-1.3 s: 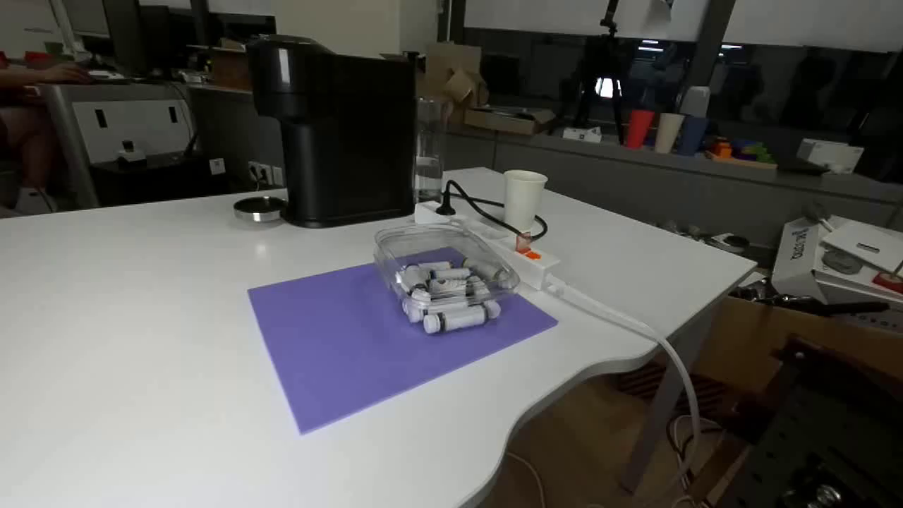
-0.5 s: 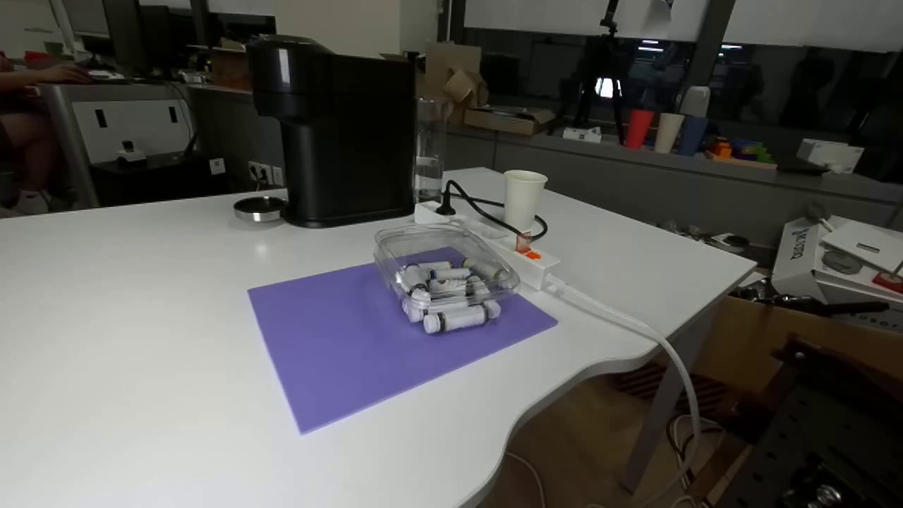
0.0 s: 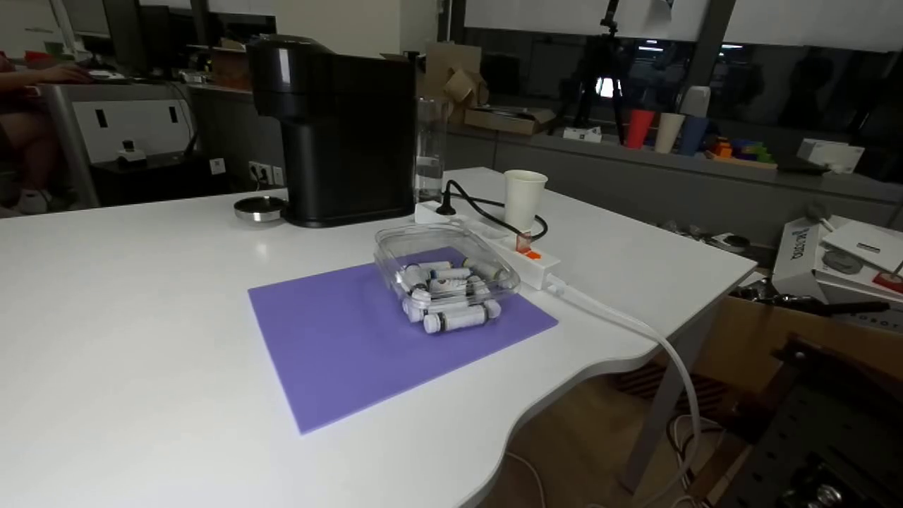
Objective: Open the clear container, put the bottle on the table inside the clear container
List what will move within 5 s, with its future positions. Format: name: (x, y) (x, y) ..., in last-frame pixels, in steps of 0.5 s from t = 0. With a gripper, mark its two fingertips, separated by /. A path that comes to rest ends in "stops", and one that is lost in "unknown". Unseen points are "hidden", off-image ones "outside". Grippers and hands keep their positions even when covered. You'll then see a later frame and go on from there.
gripper: outside (512, 13)/(447, 4) (509, 54)/(458, 41) (519, 95)/(469, 89) (508, 146)/(463, 147) (489, 177)/(446, 180) (482, 193)/(440, 197) (480, 202)/(438, 206) (481, 213)/(441, 219) (473, 220)/(433, 226) (470, 224)/(431, 227)

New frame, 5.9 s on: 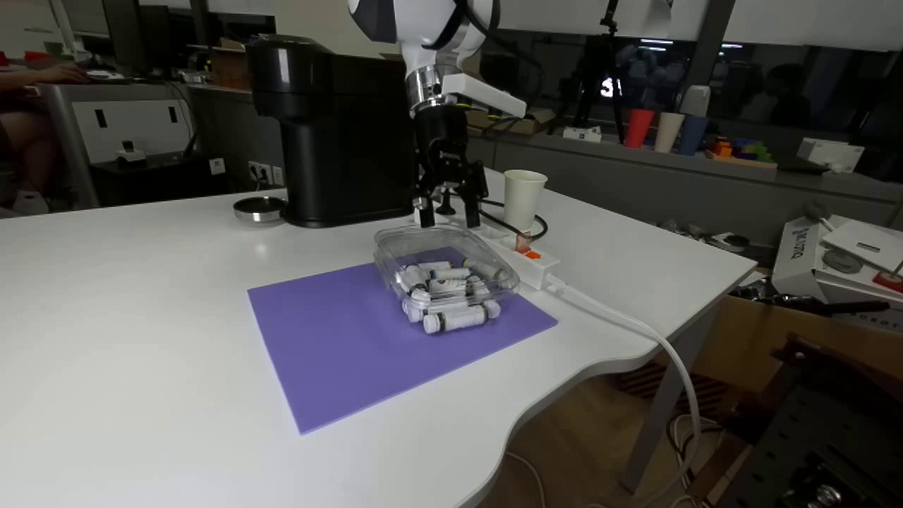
clear plastic lid: (444, 260) (443, 260) (440, 261) (428, 262) (413, 253) (402, 230) (362, 225) (331, 255) (317, 303) (303, 351) (302, 354)
gripper: (472, 228)/(432, 229) (471, 236)/(430, 236) (469, 238)/(427, 238) (450, 238)/(409, 237) (427, 214)/(387, 208) (403, 204)/(364, 187) (363, 198)/(323, 180) (335, 167)/(298, 163) (392, 113)/(349, 110) (512, 132)/(475, 134) (509, 182)/(469, 189)

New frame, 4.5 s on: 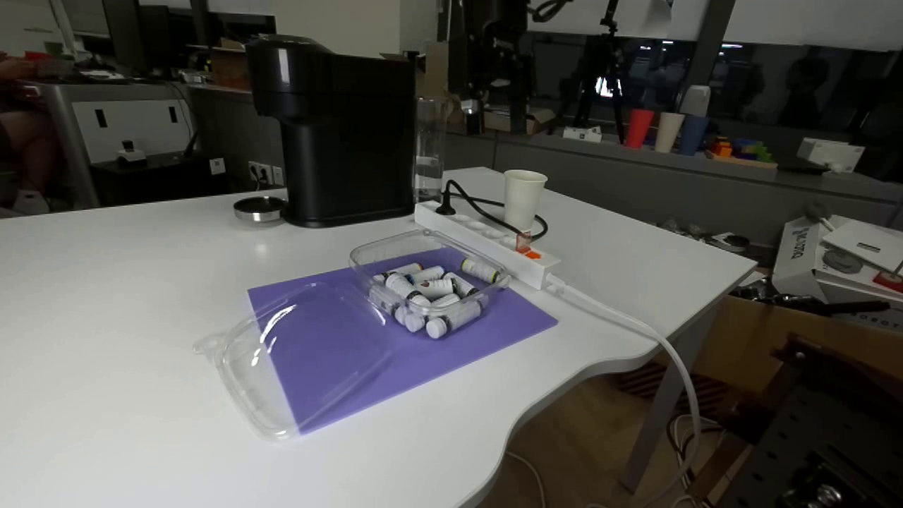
clear plastic container of small bottles: (429, 281) (429, 281) (429, 281) (429, 281) (429, 281) (429, 281) (429, 281) (429, 281) (426, 282) (413, 283) (402, 285)
clear plastic lid: (302, 354) (302, 354) (302, 354) (302, 354) (302, 354) (302, 354) (302, 354) (302, 354) (296, 357) (280, 366) (266, 373)
gripper: (516, 136)/(479, 137) (507, 184)/(468, 191) (504, 186)/(465, 193) (483, 184)/(451, 199) (489, 206)/(466, 224) (511, 234)/(501, 242) (514, 260)/(514, 260) (519, 269)/(512, 276) (513, 250)/(495, 267) (505, 248)/(483, 268) (486, 247)/(464, 267)

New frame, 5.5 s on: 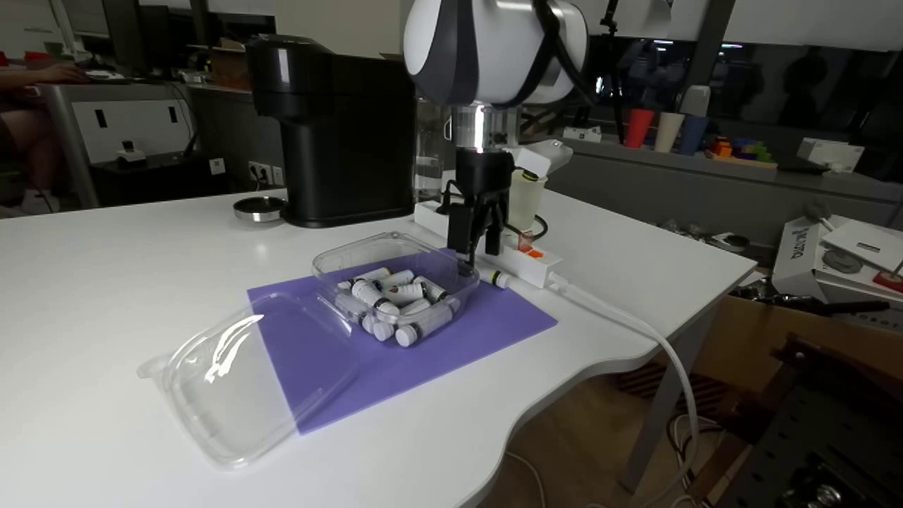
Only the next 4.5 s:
small white bottle with yellow band: (487, 274) (487, 274) (487, 274) (486, 271) (468, 234) (435, 192) (382, 200) (379, 228) (384, 259) (387, 275)
gripper: (491, 254)/(469, 274) (500, 260)/(477, 281) (501, 269)/(482, 286) (489, 273)/(482, 279) (481, 254)/(474, 260) (441, 192)/(433, 197) (385, 198)/(377, 203) (382, 237)/(373, 243) (398, 254)/(379, 270) (411, 225)/(376, 244)

